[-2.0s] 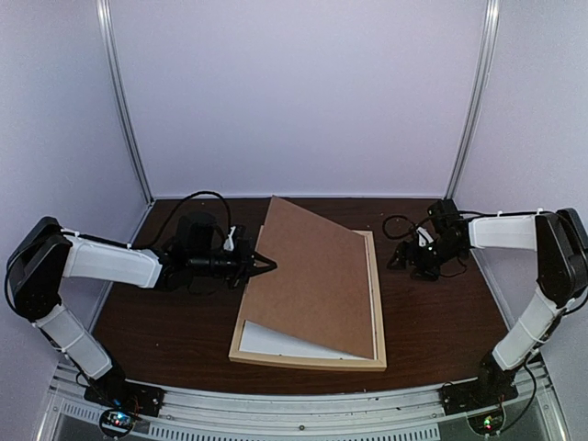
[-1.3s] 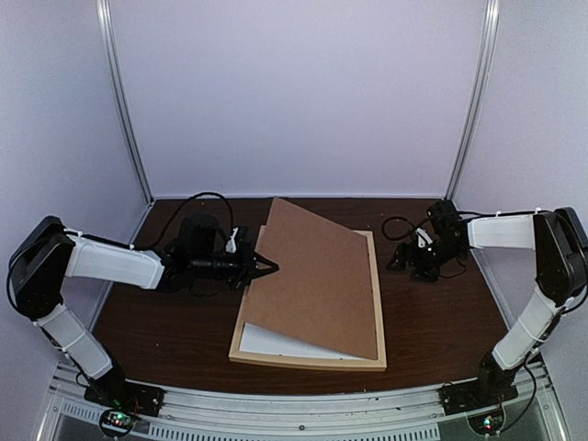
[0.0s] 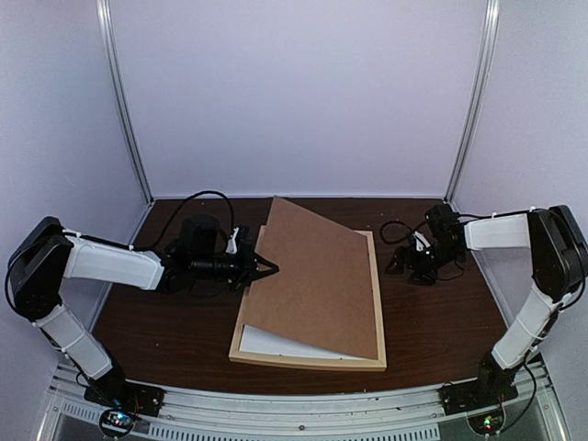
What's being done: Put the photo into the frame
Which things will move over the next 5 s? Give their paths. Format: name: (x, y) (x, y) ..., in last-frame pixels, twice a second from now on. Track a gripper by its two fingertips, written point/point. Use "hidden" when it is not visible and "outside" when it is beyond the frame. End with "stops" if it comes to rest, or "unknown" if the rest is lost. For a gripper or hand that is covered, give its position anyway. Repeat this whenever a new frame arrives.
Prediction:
robot's left gripper: (277, 270)/(277, 269) (277, 268)/(277, 268) (277, 267)/(277, 266) (275, 267)/(275, 266) (275, 268)/(276, 268) (278, 267)/(278, 267) (271, 280)/(281, 271) (270, 285)/(286, 274) (266, 290)/(291, 279) (260, 293)/(287, 286) (253, 292)/(282, 287)

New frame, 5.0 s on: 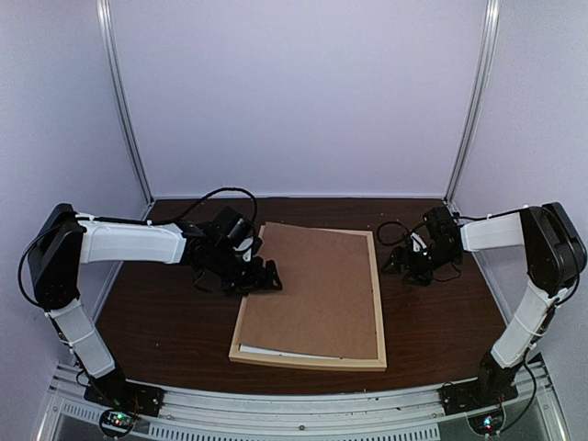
robot's left gripper: (253, 292)/(281, 288) (248, 289)/(277, 287) (244, 290)/(273, 289) (237, 309)/(265, 319) (229, 325)/(254, 348) (230, 327)/(253, 351) (231, 330)/(253, 355) (235, 329)/(257, 352) (237, 327)/(260, 350) (235, 314)/(261, 339) (228, 293)/(255, 306)
robot's right gripper: (382, 271)/(402, 281) (381, 271)/(402, 281) (377, 276)/(398, 284) (375, 278)/(398, 285) (376, 283)/(399, 290) (376, 286)/(399, 292) (376, 286)/(399, 293) (376, 286)/(399, 293) (377, 286)/(400, 293) (374, 288)/(398, 292) (366, 303)/(389, 302)

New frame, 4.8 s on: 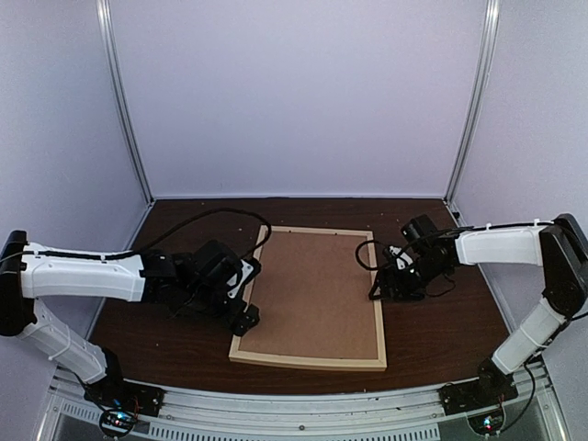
robot's left gripper: (230, 301)/(257, 321) (232, 295)/(259, 306) (234, 301)/(257, 312) (237, 305)/(257, 315) (240, 316)/(258, 323) (244, 331)/(260, 338) (241, 294)/(259, 299) (250, 277)/(264, 279) stops
robot's right gripper: (370, 297)/(393, 299) (364, 308)/(388, 305) (365, 308)/(387, 304) (364, 307)/(385, 303) (362, 306)/(382, 302) (368, 298)/(388, 297) (373, 275)/(394, 277) (370, 270)/(391, 272) (372, 268)/(392, 271) (375, 264)/(396, 266) (378, 258)/(397, 259)

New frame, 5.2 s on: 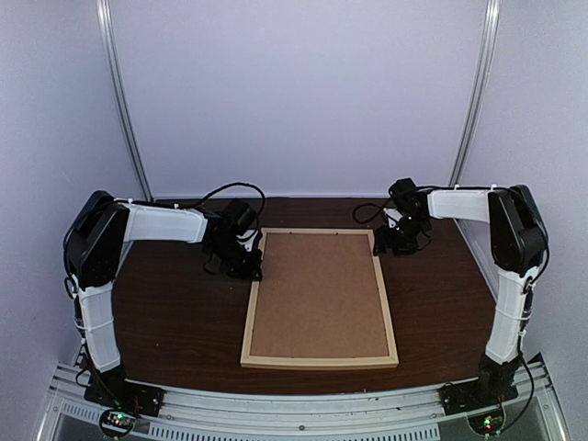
robot's right gripper: (375, 253)/(395, 254) (374, 251)/(394, 252) (373, 251)/(393, 251) (372, 251)/(391, 252) (370, 253)/(390, 252) (358, 255)/(378, 254) (360, 256)/(382, 255) (378, 282)/(400, 280) (380, 286)/(402, 284) stops

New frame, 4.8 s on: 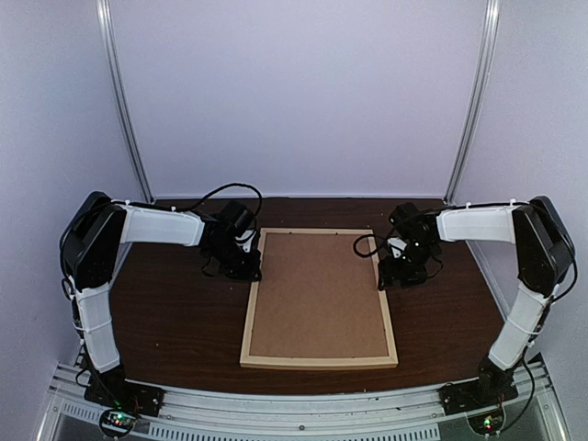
robot's right gripper: (379, 289)/(401, 287) (371, 289)/(393, 287) (368, 288)/(391, 287) (382, 292)/(406, 290) (393, 322)/(417, 319) (387, 331)/(411, 327) (386, 331)/(410, 327) (381, 333)/(405, 328) (365, 333)/(389, 329) (366, 322)/(390, 320) (367, 288)/(388, 290)

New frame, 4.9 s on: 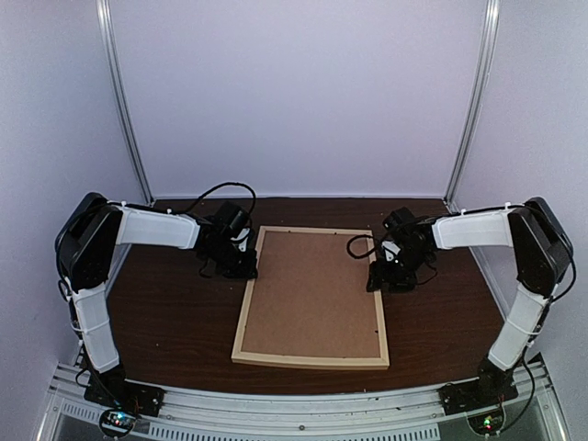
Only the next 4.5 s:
robot's left gripper: (250, 277)/(257, 277) (250, 277)/(257, 277) (250, 282)/(259, 283) (245, 274)/(265, 275) (230, 253)/(257, 257) (231, 251)/(258, 256) (234, 250)/(260, 254) (238, 252)/(262, 255) stops
robot's right gripper: (367, 290)/(389, 291) (367, 282)/(380, 284) (374, 280)/(380, 281) stops

